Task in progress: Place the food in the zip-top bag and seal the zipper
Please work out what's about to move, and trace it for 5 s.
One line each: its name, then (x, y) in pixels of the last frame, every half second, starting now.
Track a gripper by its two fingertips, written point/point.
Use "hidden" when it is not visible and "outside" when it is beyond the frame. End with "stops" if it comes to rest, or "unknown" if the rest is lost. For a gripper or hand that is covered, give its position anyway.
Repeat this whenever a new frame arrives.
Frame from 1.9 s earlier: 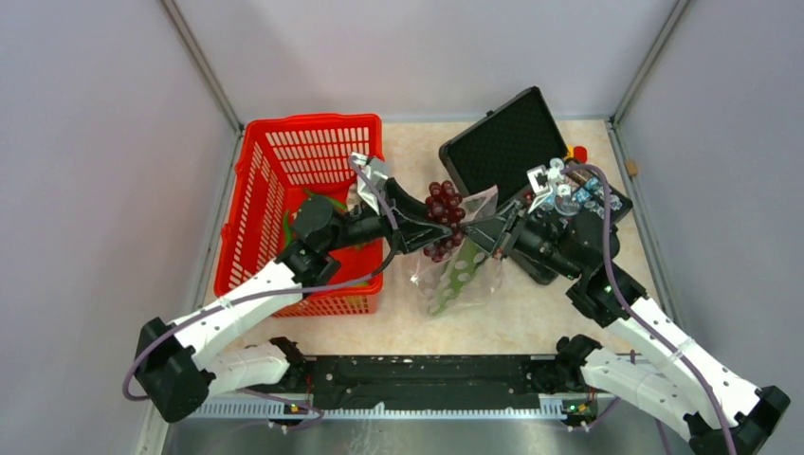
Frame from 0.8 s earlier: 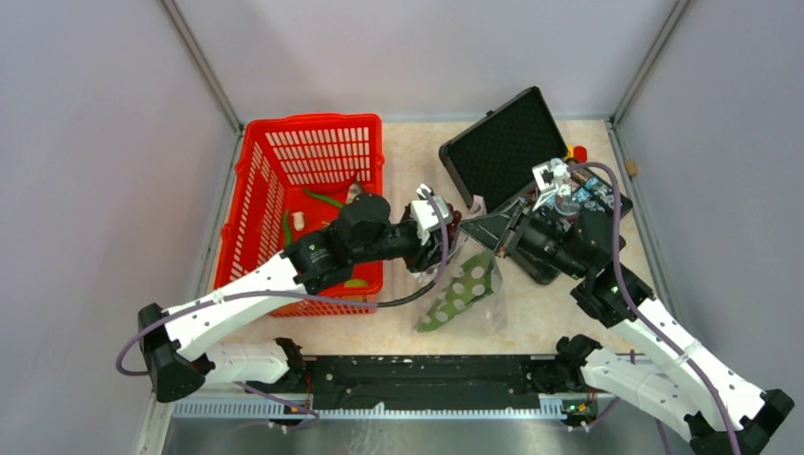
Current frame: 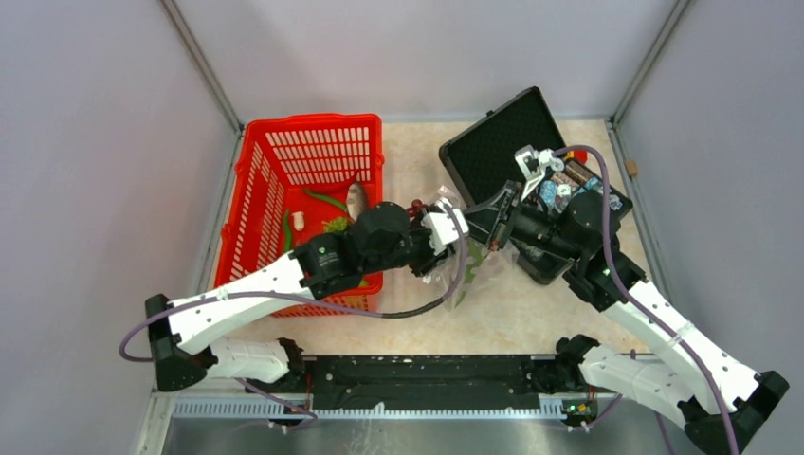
clear polka-dot zip-top bag: (467, 251) (468, 249) (482, 280) (475, 266) (479, 271) (481, 276) (490, 277) (482, 270) (454, 268) (458, 271) (468, 281)
bunch of dark red grapes: (427, 229) (431, 226) (434, 250) (434, 252) (437, 249) (437, 257) (437, 265) (436, 262) (433, 259) (442, 257) (449, 257)
long green vegetable: (470, 269) (473, 265) (485, 294) (477, 281) (483, 287) (483, 288) (490, 290) (483, 280) (458, 281) (463, 288) (472, 300)
robot's left gripper: (446, 237)/(454, 254) (443, 228)/(458, 267) (416, 209)/(443, 249) (387, 198)/(420, 215) (415, 217)/(439, 238) (417, 223)/(436, 246) (431, 241)/(434, 247) (433, 244)/(433, 244) (437, 237)/(437, 237) (460, 244)/(460, 244) (458, 224)/(458, 224)
robot's right gripper: (446, 218)/(446, 218) (451, 221)/(451, 221) (455, 224)/(455, 224) (457, 227)/(457, 227) (457, 228)/(457, 228) (458, 230)/(458, 230) (458, 229)/(458, 229) (460, 225)/(460, 225) (459, 223)/(459, 223) (461, 226)/(461, 226) (461, 235)/(461, 235)

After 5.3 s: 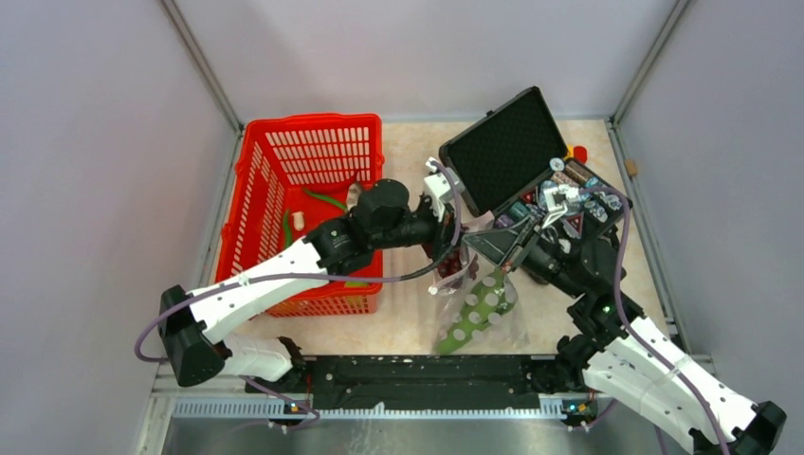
clear polka-dot zip-top bag: (477, 292) (496, 281) (499, 266) (494, 271) (494, 276) (490, 276) (486, 277) (491, 276) (495, 276) (501, 279) (485, 275)
long green vegetable: (479, 310) (499, 299) (508, 284) (498, 292) (493, 297) (493, 296) (493, 297) (497, 296) (500, 297) (504, 301) (487, 300)
robot's left gripper: (473, 239)/(473, 239) (478, 270)/(478, 270) (481, 286)/(482, 288) (462, 241)/(477, 264) (448, 225)/(468, 256) (410, 211)/(434, 230) (415, 224)/(434, 241) (426, 243)/(438, 252) (433, 242)/(442, 248) (444, 246)/(447, 248) (453, 248)/(453, 248)
robot's right gripper: (464, 234)/(464, 234) (474, 226)/(474, 226) (475, 227)/(475, 227) (473, 228)/(473, 228) (478, 225)/(478, 225) stops

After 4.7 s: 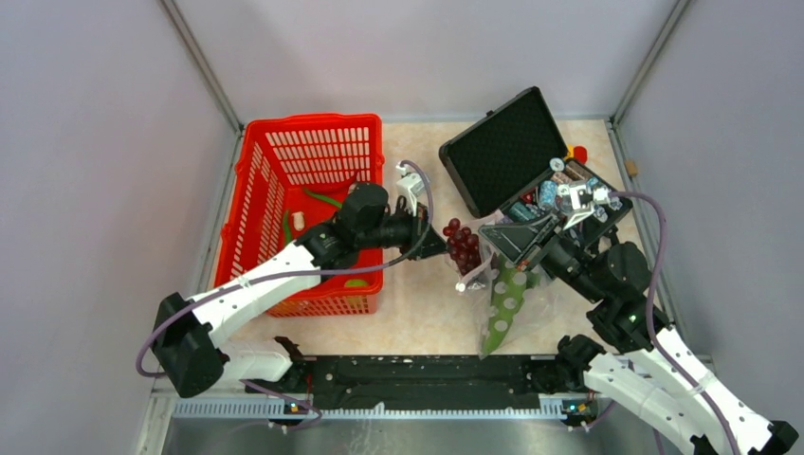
clear polka-dot zip-top bag: (504, 280) (469, 271) (454, 271) (471, 285) (475, 285) (474, 285) (451, 227) (450, 233) (453, 243) (456, 246) (457, 249)
bunch of dark red grapes: (462, 246) (447, 244) (442, 244) (451, 246) (456, 245) (453, 252) (438, 238) (447, 269) (450, 279) (451, 283) (452, 287)
long green vegetable: (505, 303) (471, 297) (456, 297) (468, 305) (475, 307) (474, 306) (450, 223) (457, 237) (463, 251) (466, 257) (467, 261)
robot's left gripper: (451, 248)/(451, 248) (453, 242)/(453, 242) (433, 229)/(442, 237) (428, 231)/(452, 246) (435, 239)/(444, 245) (440, 250)/(440, 250) (440, 205)/(440, 205) (431, 207)/(431, 207) (427, 206)/(427, 206) (419, 204)/(429, 211) (382, 188)/(417, 206)
robot's right gripper: (480, 225)/(480, 225) (472, 224)/(472, 224) (468, 228)/(468, 228) (470, 230)/(470, 230) (470, 230)/(470, 230) (468, 232)/(468, 232) (473, 211)/(473, 211) (474, 203)/(474, 203) (482, 206)/(482, 206) (477, 207)/(477, 207) (467, 209)/(467, 209)

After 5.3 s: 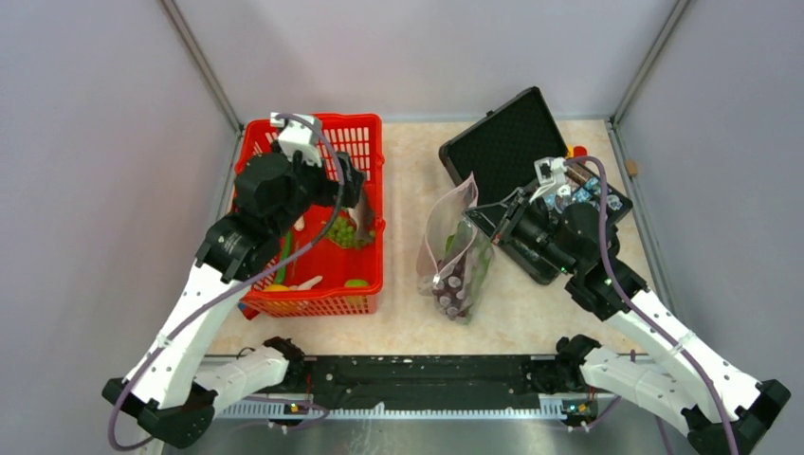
gray toy fish: (359, 212) (359, 212) (359, 212) (359, 212) (359, 209) (352, 197) (344, 184) (347, 180) (373, 182) (406, 185) (424, 191)
robot's left gripper: (323, 164)/(364, 172) (315, 185)/(346, 183) (334, 193)/(360, 188) (340, 198)/(364, 194) (354, 206)/(362, 204) (348, 190)/(354, 189) (337, 175)/(344, 175) (342, 173)/(349, 174) (371, 170)/(376, 175) (399, 171)/(404, 176) (426, 176)/(435, 179)

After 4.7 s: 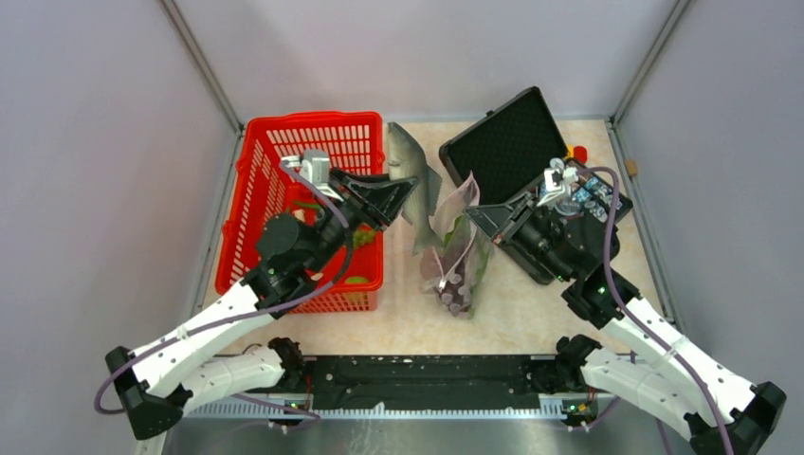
clear polka-dot zip-top bag: (457, 248) (460, 249) (463, 251) (465, 252) (468, 254) (469, 252) (471, 250) (475, 252) stops
long green vegetable: (466, 258) (470, 264) (474, 270) (478, 274) (478, 276) (479, 277) (482, 276) (487, 279) stops
gray toy fish: (415, 185) (430, 196) (442, 207) (453, 220) (461, 228) (458, 225) (457, 224) (460, 227) (464, 231) (456, 234) (454, 235)
robot's left gripper: (409, 173)/(416, 177) (432, 182)/(442, 186) (432, 193)/(443, 198) (442, 214)/(453, 223) (445, 221)/(460, 235) (453, 224)/(469, 242) (408, 191)/(438, 213) (421, 214)/(439, 226) (428, 229)/(441, 240) (436, 244)/(443, 248) (436, 250)/(438, 252)
robot's right gripper: (466, 208)/(466, 208) (459, 212)/(459, 212) (468, 208)/(468, 208) (470, 208)/(470, 208) (472, 209)/(472, 209) (471, 210)/(471, 210) (482, 212)/(482, 212) (483, 217)/(483, 217) (480, 217)/(480, 217) (474, 217)/(474, 217) (474, 218)/(474, 218)

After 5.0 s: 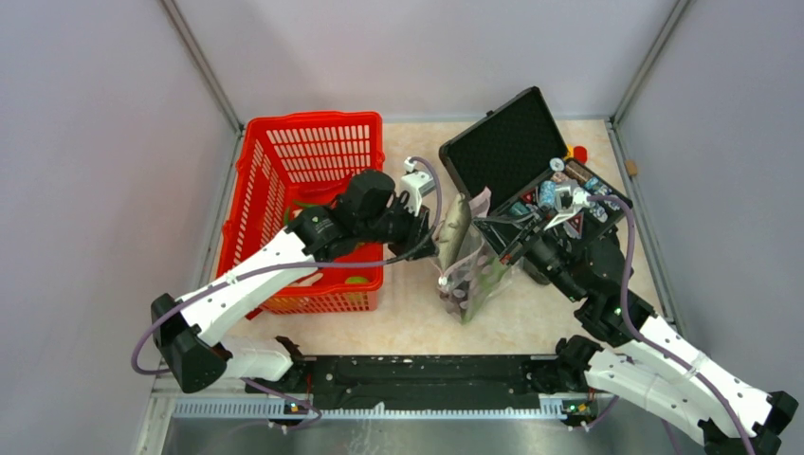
clear polka-dot zip-top bag: (476, 256) (472, 256) (470, 259) (468, 260) (460, 247) (453, 236) (461, 245) (477, 263) stops
bunch of dark red grapes: (460, 288) (457, 286) (454, 290) (452, 295) (448, 285) (446, 278) (455, 290) (474, 304) stops
long green vegetable: (487, 282) (486, 284) (483, 288) (478, 289) (469, 269) (463, 253) (475, 263) (497, 289) stops
gray toy fish: (454, 235) (454, 230) (458, 246) (462, 268) (458, 250) (456, 237) (463, 252) (476, 266) (475, 265) stops
robot's left gripper: (436, 250)/(438, 252) (436, 248)/(436, 248) (424, 201)/(424, 201) (427, 211)/(446, 230) (437, 223)/(440, 225) (433, 199)/(433, 199) (433, 194)/(442, 201) (378, 175)/(415, 191) (309, 180)/(346, 176) (317, 218)/(350, 208) (324, 232)/(350, 222)
robot's right gripper: (474, 218)/(474, 218) (471, 221)/(471, 221) (469, 223)/(469, 223) (469, 218)/(469, 218) (463, 221)/(463, 221) (491, 210)/(491, 210) (483, 212)/(483, 212) stops

